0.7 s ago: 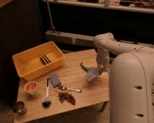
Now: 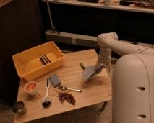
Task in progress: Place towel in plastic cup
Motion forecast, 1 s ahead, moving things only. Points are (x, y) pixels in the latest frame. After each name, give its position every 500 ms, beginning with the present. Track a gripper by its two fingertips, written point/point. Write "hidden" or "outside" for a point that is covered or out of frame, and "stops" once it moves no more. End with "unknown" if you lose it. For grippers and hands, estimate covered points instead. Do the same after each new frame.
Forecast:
gray towel: (92, 72) (95, 72) (97, 72)
robot's right gripper: (95, 70)/(109, 72) (98, 69)/(111, 71) (102, 68)/(115, 70)

